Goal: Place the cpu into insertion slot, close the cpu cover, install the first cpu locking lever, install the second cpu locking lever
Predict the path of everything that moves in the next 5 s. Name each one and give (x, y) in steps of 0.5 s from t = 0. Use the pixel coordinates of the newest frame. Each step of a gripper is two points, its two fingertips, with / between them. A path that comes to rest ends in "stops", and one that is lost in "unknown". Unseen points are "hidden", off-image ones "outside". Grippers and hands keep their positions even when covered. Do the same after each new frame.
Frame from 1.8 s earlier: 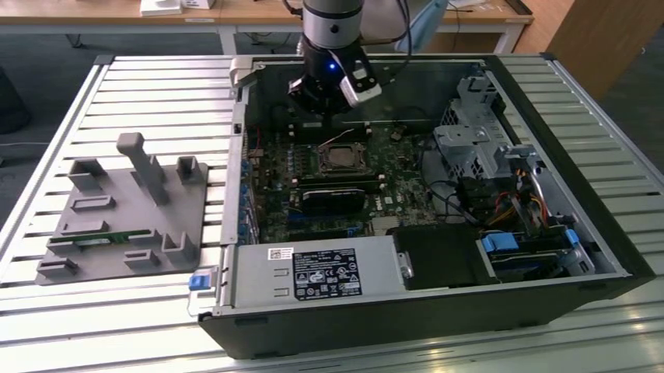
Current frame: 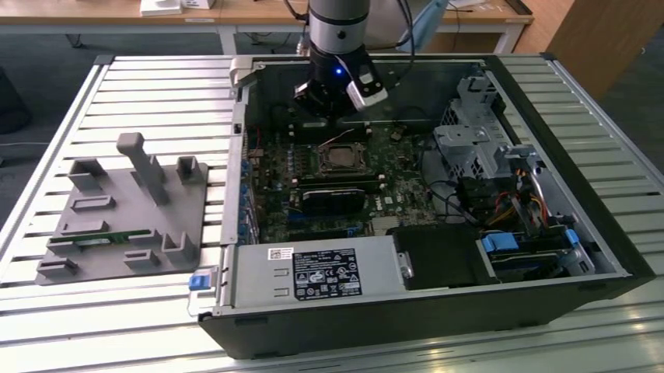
gripper: (330, 137)/(330, 137) (332, 137)/(332, 137) (334, 138)/(333, 138) (335, 138)/(334, 138) (336, 138)/(335, 138) (337, 138)/(336, 138) (338, 138)/(338, 138) (339, 138)/(338, 138) (339, 138)/(339, 138) stops

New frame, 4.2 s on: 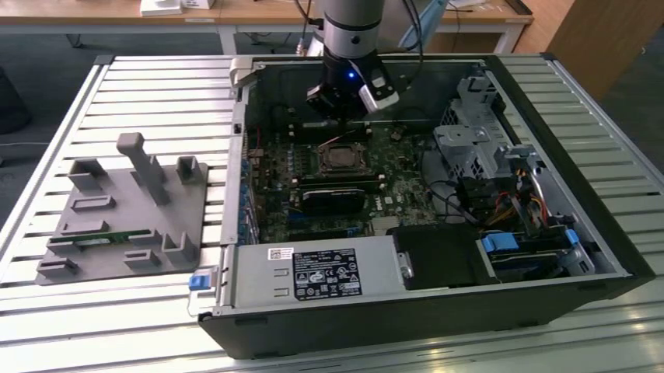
gripper: (340, 138)/(340, 138) (342, 139)/(342, 139) (344, 141)/(344, 141) (345, 142)/(344, 142) (345, 145)/(345, 145) (346, 148)/(345, 148) (347, 151)/(346, 151) (348, 152)/(347, 152) (347, 150)/(347, 150) (347, 147)/(347, 147) (348, 142)/(348, 142)

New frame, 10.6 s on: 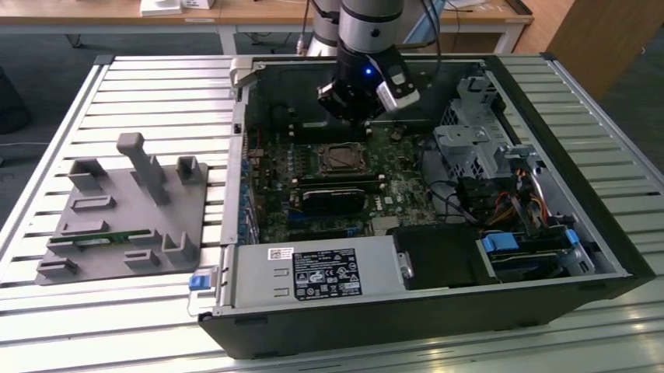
gripper: (352, 140)/(352, 140) (353, 144)/(353, 145) (354, 150)/(353, 150) (354, 156)/(353, 156) (354, 162)/(354, 162) (353, 166)/(353, 166) (344, 170)/(343, 170) (339, 172)/(339, 172) (338, 173)/(338, 173) stops

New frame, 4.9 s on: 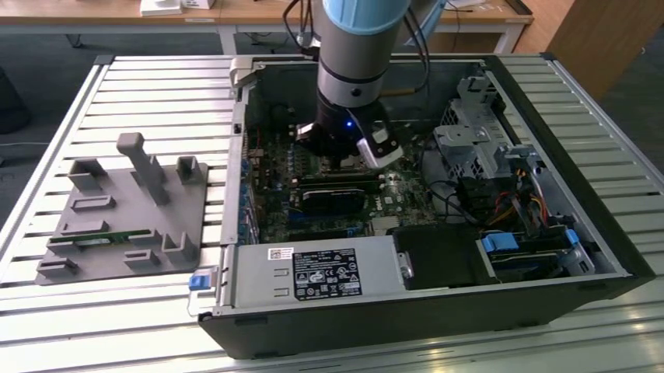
gripper: (335, 172)/(334, 172) (329, 172)/(329, 172) (328, 176)/(328, 176) (327, 179)/(327, 179) (327, 181)/(326, 181) (325, 181)/(325, 181) (324, 182)/(323, 182) stops

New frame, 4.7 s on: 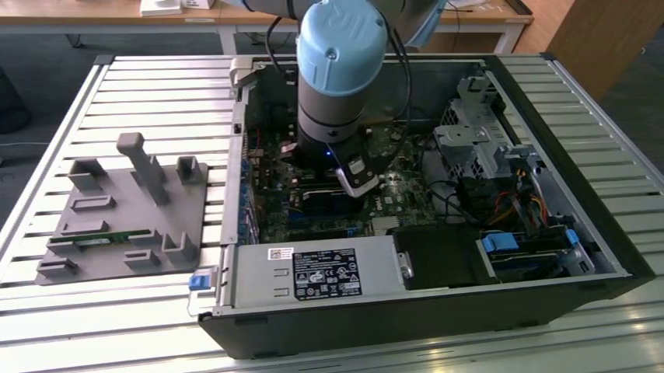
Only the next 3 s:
gripper: (319, 180)/(319, 180) (318, 180)/(318, 180) (317, 180)/(317, 180) (317, 180)/(317, 180) (317, 175)/(317, 175) (317, 170)/(317, 170) (317, 165)/(317, 165)

